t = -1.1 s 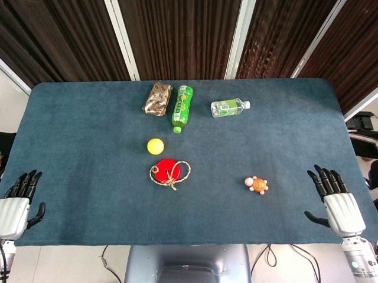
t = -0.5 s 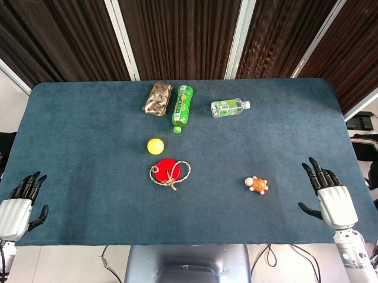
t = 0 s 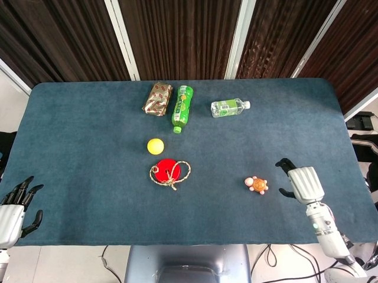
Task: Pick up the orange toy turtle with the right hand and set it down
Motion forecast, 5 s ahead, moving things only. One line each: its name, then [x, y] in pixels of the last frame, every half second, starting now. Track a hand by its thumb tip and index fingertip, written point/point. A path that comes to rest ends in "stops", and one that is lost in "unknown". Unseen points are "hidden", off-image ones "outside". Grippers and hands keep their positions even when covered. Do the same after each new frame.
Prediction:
orange toy turtle: [257, 185] [257, 185] [255, 181] [260, 182] [263, 183] [252, 181] [247, 173] [247, 172] [245, 174] [244, 174] [246, 170]
right robot hand: [279, 189]/[276, 165] [260, 192]/[256, 172] [253, 187]/[252, 176] [255, 186]/[262, 181] [258, 187]/[266, 183] [268, 202]/[261, 166] [274, 196]/[270, 160] [255, 183]/[251, 157] [246, 183]/[243, 161] [247, 180]/[252, 172] [245, 176]/[253, 174]

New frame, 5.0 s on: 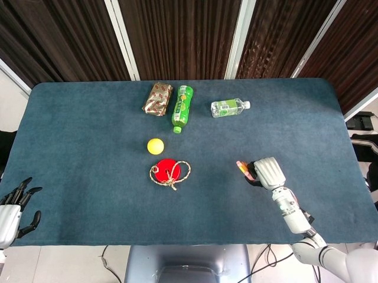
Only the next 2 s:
orange toy turtle: [246, 170] [247, 174] [246, 179] [243, 168] [243, 168]
right robot hand: [245, 176]/[253, 174] [247, 181]/[255, 179] [261, 195]/[253, 159] [286, 199]/[285, 160] [308, 208]/[312, 168]

